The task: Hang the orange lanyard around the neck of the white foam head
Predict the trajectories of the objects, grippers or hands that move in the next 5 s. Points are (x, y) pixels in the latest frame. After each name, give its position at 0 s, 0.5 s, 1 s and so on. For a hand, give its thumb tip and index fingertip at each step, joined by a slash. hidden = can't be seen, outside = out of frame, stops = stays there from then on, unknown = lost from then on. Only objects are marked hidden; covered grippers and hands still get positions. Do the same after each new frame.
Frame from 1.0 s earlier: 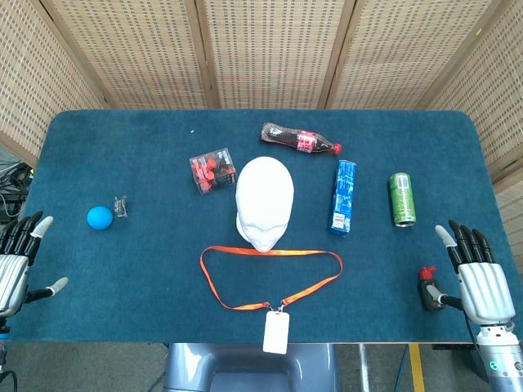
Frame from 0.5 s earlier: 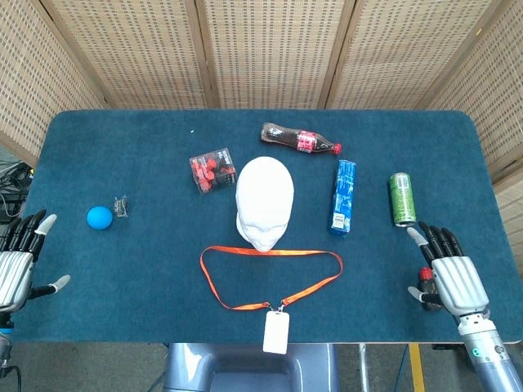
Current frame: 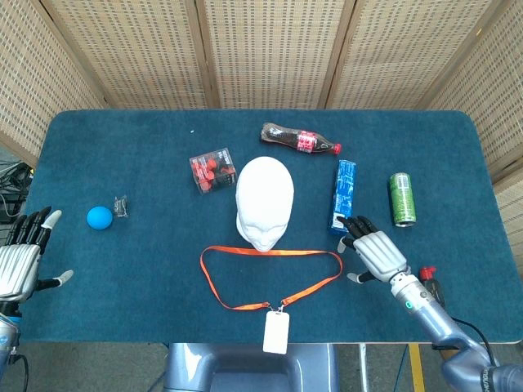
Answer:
left robot hand: (71, 272)/(60, 212) (71, 269)/(59, 210) (71, 269)/(58, 210) (71, 269)/(58, 209) (82, 268)/(74, 209) (132, 261)/(137, 211) (196, 253)/(204, 231) (217, 255)/(224, 242) (222, 254)/(226, 248) (225, 254)/(228, 249) (212, 247)/(216, 243)
right robot hand: (349, 275)/(340, 250) (329, 265)/(321, 247) (327, 260)/(321, 248) (325, 257)/(321, 250) (325, 255)/(322, 248) (327, 254)/(327, 248) (330, 253)/(330, 248) (331, 254)/(332, 250) (332, 255)/(333, 251) (333, 257)/(333, 252) (328, 257)/(327, 252)

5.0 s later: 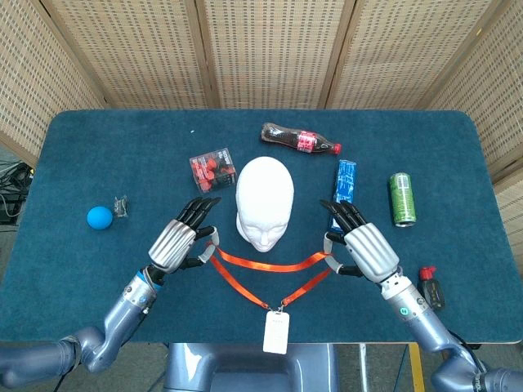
orange lanyard with white badge: (272, 294) (265, 261) (262, 219) (262, 194) (270, 218) (270, 216) (270, 216) (270, 216) (270, 216) (269, 219) (267, 233)
left robot hand: (212, 247)/(216, 243) (196, 215)/(199, 211) (192, 182)/(195, 177) (185, 164)/(184, 148) (190, 182)/(175, 120) (164, 205)/(157, 141) (118, 236)/(108, 173) (80, 253)/(63, 190) (78, 253)/(63, 191) stops
right robot hand: (328, 257)/(327, 252) (322, 232)/(323, 225) (319, 189)/(321, 183) (324, 154)/(330, 137) (327, 165)/(341, 105) (355, 183)/(366, 122) (381, 234)/(378, 188) (354, 283)/(335, 250) (322, 279)/(304, 252) (316, 282)/(299, 259) (317, 307)/(297, 285)

